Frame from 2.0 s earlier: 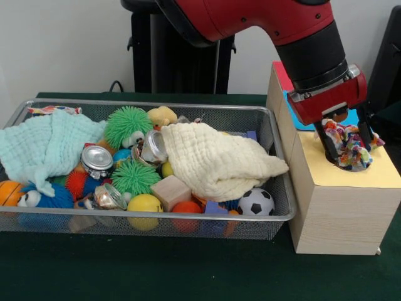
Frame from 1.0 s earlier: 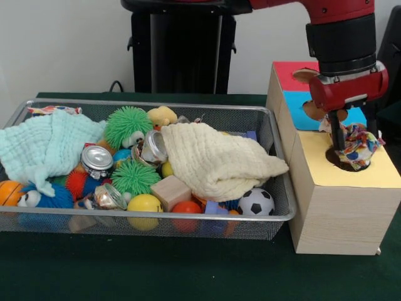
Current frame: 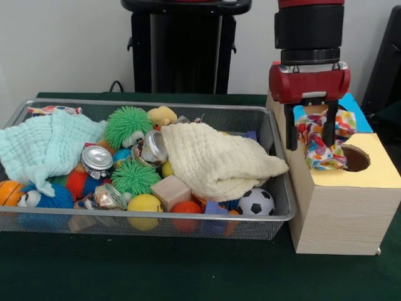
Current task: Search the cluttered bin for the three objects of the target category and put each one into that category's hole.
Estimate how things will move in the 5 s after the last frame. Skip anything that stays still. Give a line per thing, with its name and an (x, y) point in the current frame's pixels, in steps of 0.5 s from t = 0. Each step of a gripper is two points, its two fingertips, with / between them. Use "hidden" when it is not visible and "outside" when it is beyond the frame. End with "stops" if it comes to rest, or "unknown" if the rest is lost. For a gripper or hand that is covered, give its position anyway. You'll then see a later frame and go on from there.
crumpled multicoloured paper: (324, 139) (320, 139) (325, 142) (336, 139) (348, 142) (348, 142) (341, 141) (335, 140) (336, 141) (338, 140) (344, 140)
gripper: (321, 146)/(296, 148) (313, 150)/(287, 153) (323, 159)/(297, 164) (340, 153)/(314, 159) (366, 145)/(340, 150) (369, 145)/(345, 151) (354, 148)/(329, 153) (344, 154)/(319, 158) (346, 155)/(320, 159) (352, 150)/(326, 153) (375, 129)/(350, 133)

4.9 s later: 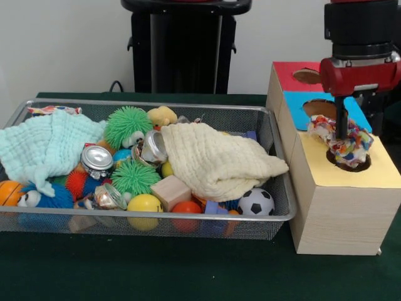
crumpled multicoloured paper: (344, 139) (344, 142) stops
gripper: (366, 137)/(341, 141) (376, 127)/(350, 130) (369, 125)/(341, 127) (368, 122)/(341, 124) (350, 110)/(350, 110) (349, 108)/(349, 108) (338, 115)/(338, 115) (326, 124)/(326, 124) (320, 136)/(320, 136) (321, 136)/(321, 136) (327, 120)/(327, 120)

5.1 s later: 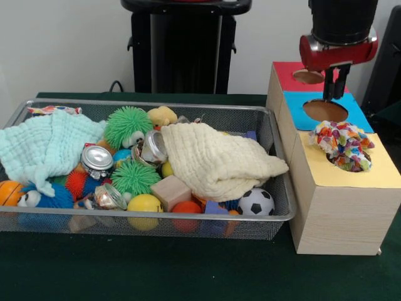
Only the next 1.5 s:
gripper: (329, 99)/(329, 99) (332, 88)/(332, 88) (331, 119)/(331, 119) (333, 132)/(333, 132)

